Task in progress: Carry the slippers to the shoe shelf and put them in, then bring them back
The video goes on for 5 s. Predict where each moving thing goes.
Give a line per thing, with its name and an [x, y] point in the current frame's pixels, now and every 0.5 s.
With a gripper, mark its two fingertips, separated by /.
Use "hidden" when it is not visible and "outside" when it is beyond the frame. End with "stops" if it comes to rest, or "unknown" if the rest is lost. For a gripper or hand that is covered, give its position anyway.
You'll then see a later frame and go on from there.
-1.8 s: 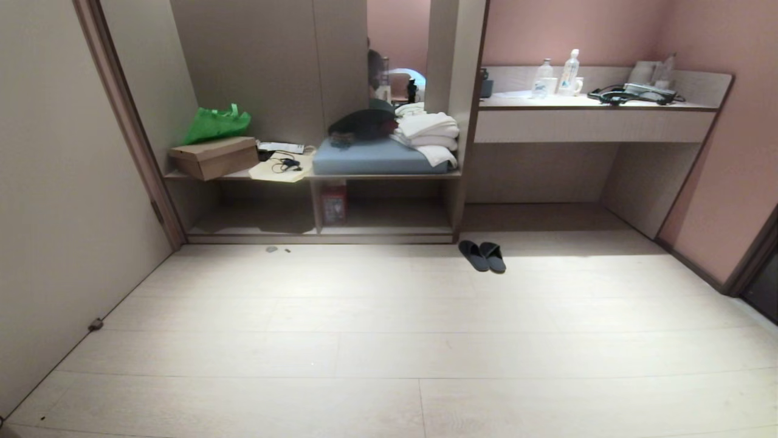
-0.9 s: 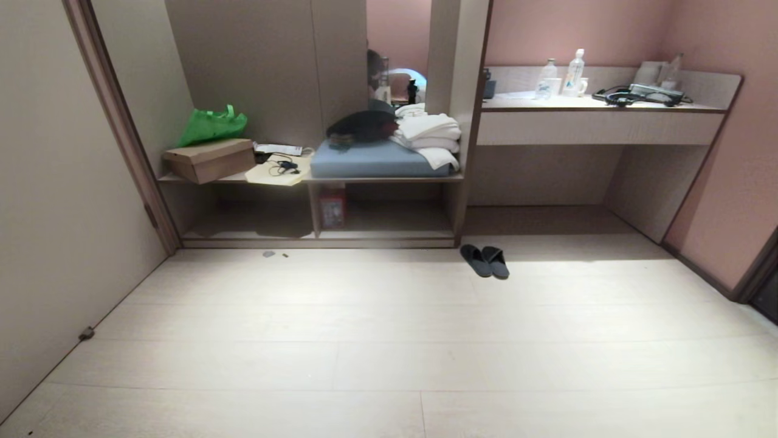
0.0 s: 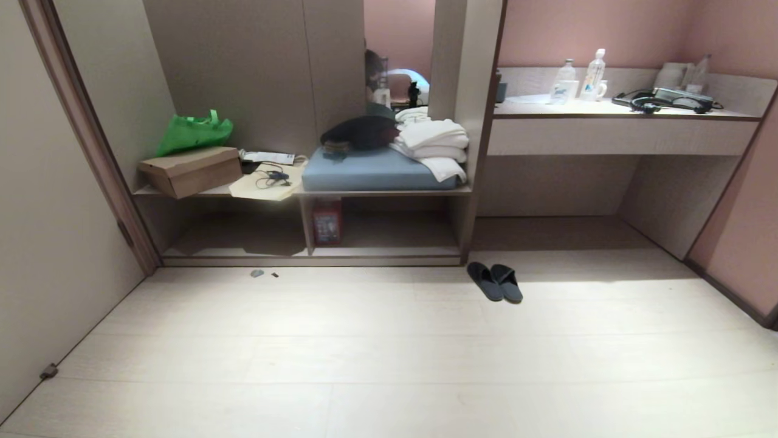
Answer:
dark slipper: [484, 281] [491, 295] [498, 311] [507, 329] [517, 350] [528, 375] [532, 388] [529, 390] [516, 391] [488, 394] [461, 395]
dark slipper: [507, 283] [515, 298] [524, 314] [535, 333] [547, 354] [560, 378] [565, 392] [562, 394] [549, 396] [521, 399] [495, 401]

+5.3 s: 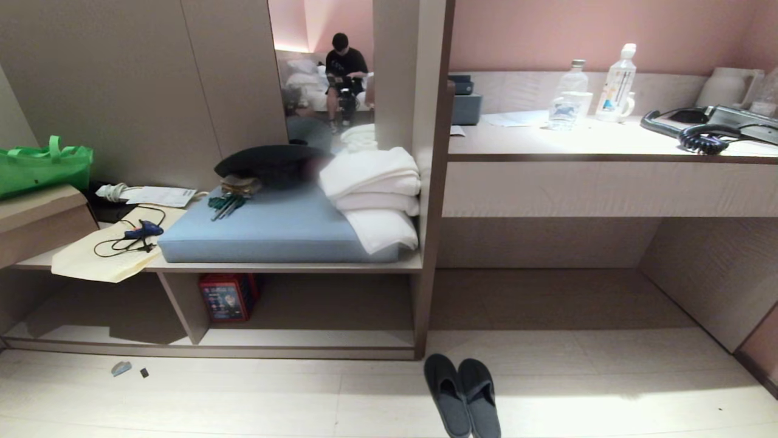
dark slipper: [447, 395] [447, 390] [448, 374] [449, 355] [450, 336] [452, 318] [455, 300] [458, 283] [464, 266] [469, 248] [478, 230]
dark slipper: [480, 402] [480, 396] [481, 379] [482, 360] [484, 342] [487, 324] [492, 307] [497, 289] [504, 273] [512, 257] [527, 239]

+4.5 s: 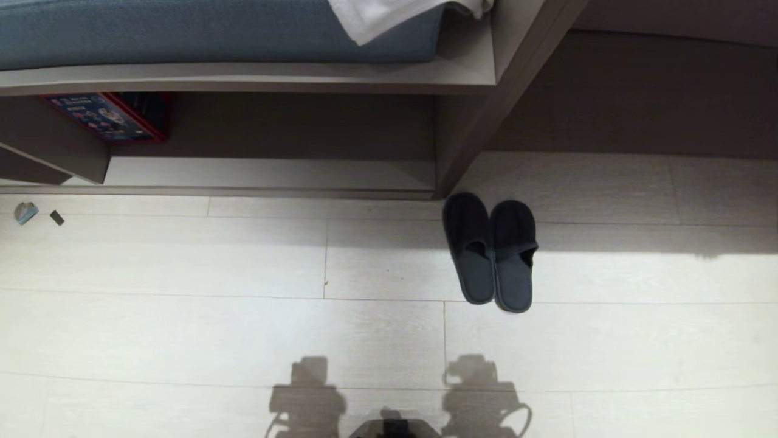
dark slipper: [469, 247] [479, 228] [489, 210] [499, 192] [504, 185] [509, 178] [513, 173] stops
dark slipper: [513, 255] [528, 238] [543, 220] [557, 203] [565, 197] [572, 190] [579, 185] stops
robot's right gripper: outside outside outside outside outside outside [705, 365]/[707, 364] [608, 304]/[623, 297] [562, 267]/[602, 252] [542, 223]/[595, 211] [524, 210]/[580, 197]

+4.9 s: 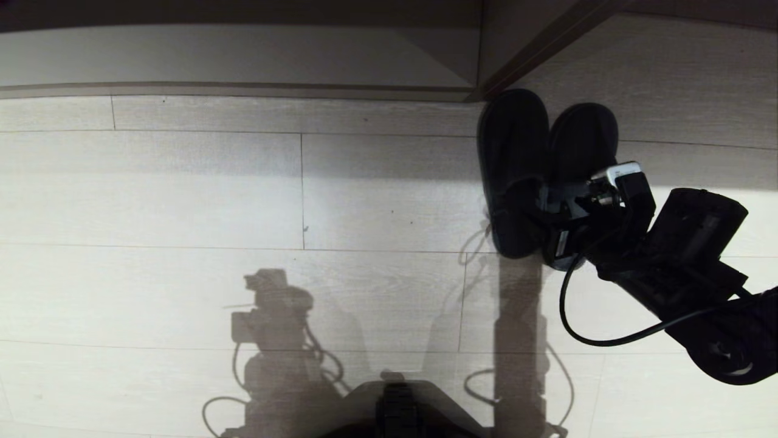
dark slipper: [513, 173] [513, 173] [513, 173] [513, 173] [513, 173] [513, 173] [513, 173] [513, 173] [509, 179] [517, 191] [550, 189]
dark slipper: [579, 185] [579, 183] [580, 182] [580, 181] [580, 180] [580, 176] [583, 164] [583, 159] [576, 160] [578, 169] [619, 165]
robot's right gripper: [525, 212]/[580, 199] [523, 204]/[581, 191] [523, 206]/[581, 192] [524, 209]/[584, 194] [529, 214]/[590, 198] [525, 194]/[586, 180] [524, 173]/[587, 160] [526, 165]/[568, 157] [536, 165]/[538, 164] [543, 176]/[545, 176] [579, 171]/[581, 170]

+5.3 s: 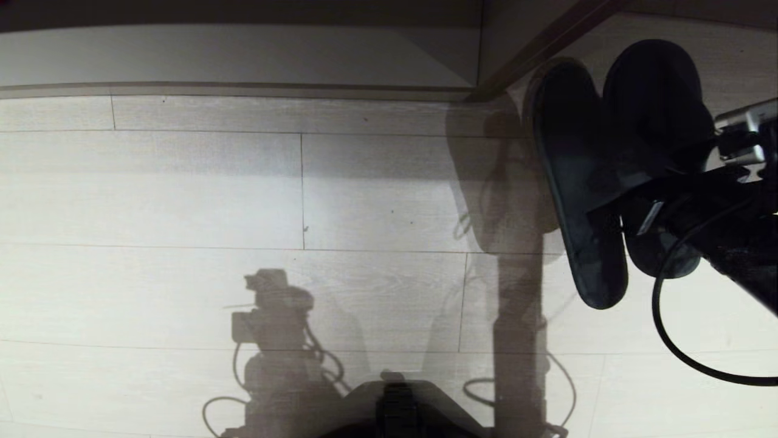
dark slipper: [583, 180] [678, 189] [750, 195] hidden hidden [748, 414] [742, 426] [740, 434] stops
dark slipper: [661, 156] [726, 159] hidden hidden hidden [777, 402] [777, 418] stops
robot's right gripper: [620, 159]/[622, 158] [709, 160]/[712, 160] outside outside outside outside outside outside stops

